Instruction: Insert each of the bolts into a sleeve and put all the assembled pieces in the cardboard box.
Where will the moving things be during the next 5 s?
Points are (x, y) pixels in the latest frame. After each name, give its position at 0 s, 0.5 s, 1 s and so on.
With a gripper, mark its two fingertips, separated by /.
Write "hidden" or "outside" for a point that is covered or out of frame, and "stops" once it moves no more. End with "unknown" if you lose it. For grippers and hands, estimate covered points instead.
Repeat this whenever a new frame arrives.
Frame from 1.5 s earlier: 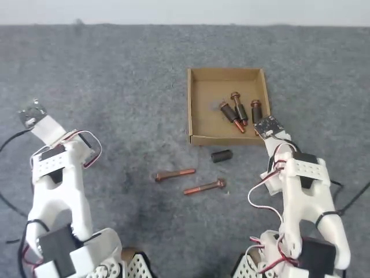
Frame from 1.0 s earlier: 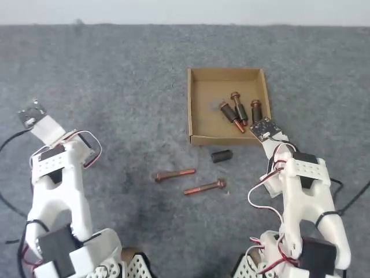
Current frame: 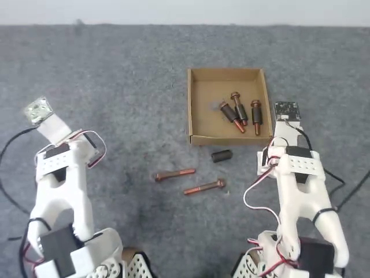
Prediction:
copper bolt: (175, 174) (175, 174) (175, 174) (172, 173) (168, 169) (166, 162) (166, 160) (165, 159) (163, 158) (157, 159) (145, 157)
left gripper: (80, 169)/(88, 163) (110, 169)/(121, 166) (140, 169)/(154, 170) (149, 168)/(162, 170) (152, 162)/(163, 163) (152, 150)/(164, 149) (151, 149)/(165, 146) (152, 149)/(168, 145) (155, 149)/(167, 147) (153, 148)/(162, 148) (140, 147)/(148, 146)
right gripper: (273, 168)/(285, 167) (274, 167)/(286, 167) (275, 166)/(287, 166) (275, 166)/(287, 166) (275, 166)/(287, 166) (275, 166)/(287, 166) (276, 166)/(287, 166) (275, 166)/(287, 166) (275, 166)/(287, 166) (276, 163)/(287, 163) (278, 143)/(290, 144)

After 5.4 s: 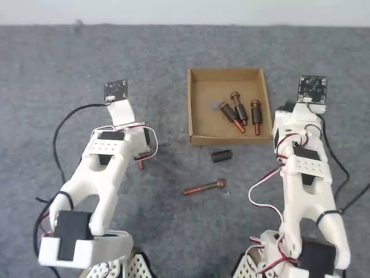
copper bolt: (137, 147) (137, 147) (137, 144) (137, 144) (137, 144) (145, 137) (153, 126) (162, 105) (169, 102) (172, 111) (174, 118)
black sleeve: (288, 110) (266, 82) (214, 85) (202, 107) (198, 131) (193, 139) (190, 147) (190, 151) (190, 151) (190, 151) (184, 153)
left gripper: (131, 137)/(139, 136) (131, 137)/(139, 136) (131, 134)/(139, 133) (131, 134)/(139, 133) (131, 134)/(139, 133) (139, 126)/(147, 125) (148, 115)/(156, 114) (159, 93)/(167, 93) (165, 90)/(174, 90) (168, 102)/(177, 102) (170, 109)/(179, 110)
right gripper: (282, 108)/(295, 110) (259, 81)/(273, 82) (208, 85)/(222, 82) (196, 108)/(209, 104) (191, 132)/(204, 127) (187, 141)/(199, 135) (183, 149)/(196, 142) (184, 153)/(196, 147) (184, 153)/(196, 147) (183, 153)/(196, 147) (178, 155)/(190, 150)

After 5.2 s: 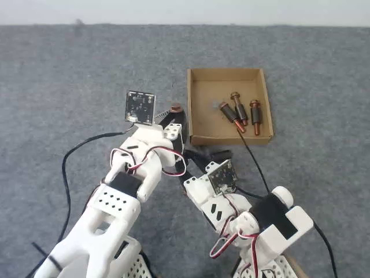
copper bolt: (176, 120) (175, 122) (175, 123) (175, 122) (174, 122) (174, 123) (174, 125) (176, 127) (183, 135) (193, 140) (194, 140)
black sleeve: (181, 153) (180, 153) (181, 152) (183, 151) (183, 150) (183, 148) (182, 146) (183, 143) (187, 140) (193, 139) (193, 139)
left gripper: (172, 112)/(182, 112) (171, 113)/(181, 114) (170, 114)/(180, 114) (170, 114)/(180, 114) (169, 114)/(179, 114) (168, 114)/(179, 114) (168, 117)/(179, 116) (170, 120)/(181, 119) (174, 127)/(188, 128) (175, 128)/(200, 135) (173, 127)/(202, 134)
right gripper: (175, 157)/(187, 151) (174, 156)/(186, 150) (175, 155)/(187, 149) (177, 154)/(189, 147) (177, 153)/(189, 145) (177, 151)/(188, 143) (177, 149)/(188, 142) (178, 146)/(189, 139) (182, 142)/(193, 136) (187, 140)/(199, 133) (188, 140)/(200, 133)

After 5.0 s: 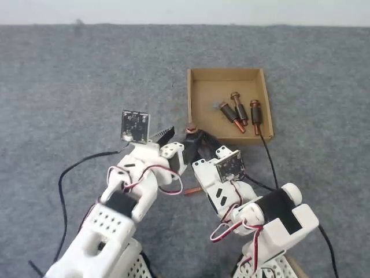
copper bolt: (194, 140) (195, 140) (199, 142) (203, 127) (208, 112) (213, 100) (218, 100) (218, 107) (217, 113) hidden (217, 115)
black sleeve: (193, 139) (194, 140) (198, 140) (202, 124) (207, 109) (211, 96) (217, 95) (217, 103) (217, 110) hidden (217, 111)
left gripper: (173, 127)/(202, 134) (164, 132)/(190, 140) (113, 141)/(137, 136) (108, 144)/(125, 140) (102, 147)/(112, 145) (98, 149)/(102, 149) stops
right gripper: (188, 140)/(200, 133) (189, 140)/(201, 134) (192, 139)/(205, 134) (196, 123)/(209, 118) (200, 108)/(213, 103) (204, 95)/(218, 90) (211, 94)/(224, 90) (211, 102)/(225, 98) (212, 111)/(227, 107) (219, 139)/(230, 129) (222, 161)/(227, 146)

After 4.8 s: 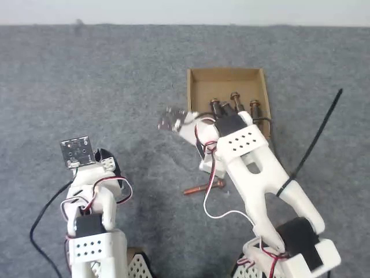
black sleeve: hidden hidden hidden hidden hidden (254, 144) (293, 149) (302, 159) (309, 165) hidden hidden
left gripper: (98, 149)/(102, 149) (98, 149)/(102, 149) (99, 149)/(103, 149) (100, 148)/(105, 148) (100, 148)/(105, 148) (100, 148)/(105, 148) (100, 148)/(105, 148) (100, 148)/(105, 148) (102, 149)/(107, 149) (134, 158)/(140, 159) (173, 172)/(180, 178)
right gripper: (221, 158)/(228, 145) (224, 164)/(224, 148) (223, 163)/(223, 149) (223, 162)/(221, 150) (230, 153)/(234, 142) (250, 147)/(258, 139) (287, 149)/(299, 148) (297, 155)/(308, 160) (305, 161)/(316, 167) stops

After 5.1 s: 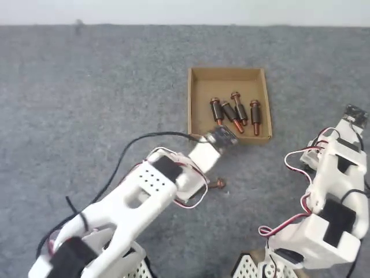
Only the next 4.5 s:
copper bolt: (205, 187) (205, 187) (205, 187) hidden hidden (155, 165) hidden hidden hidden hidden
black sleeve: hidden hidden hidden hidden hidden hidden hidden (320, 76) (275, 73) (227, 102)
left gripper: (181, 177)/(188, 184) (193, 178)/(201, 191) (203, 178)/(210, 192) (209, 180)/(213, 190) (205, 177)/(209, 184) (170, 161)/(176, 165) (129, 151)/(137, 152) (112, 148)/(120, 148) (111, 145)/(119, 145) (111, 145)/(119, 145)
right gripper: (305, 162)/(315, 168) (303, 161)/(313, 167) (303, 161)/(313, 167) (303, 161)/(313, 167) (303, 161)/(313, 167) (303, 161)/(313, 167) (314, 142)/(324, 148) (316, 96)/(328, 101) (268, 73)/(282, 74) (220, 101)/(233, 99)

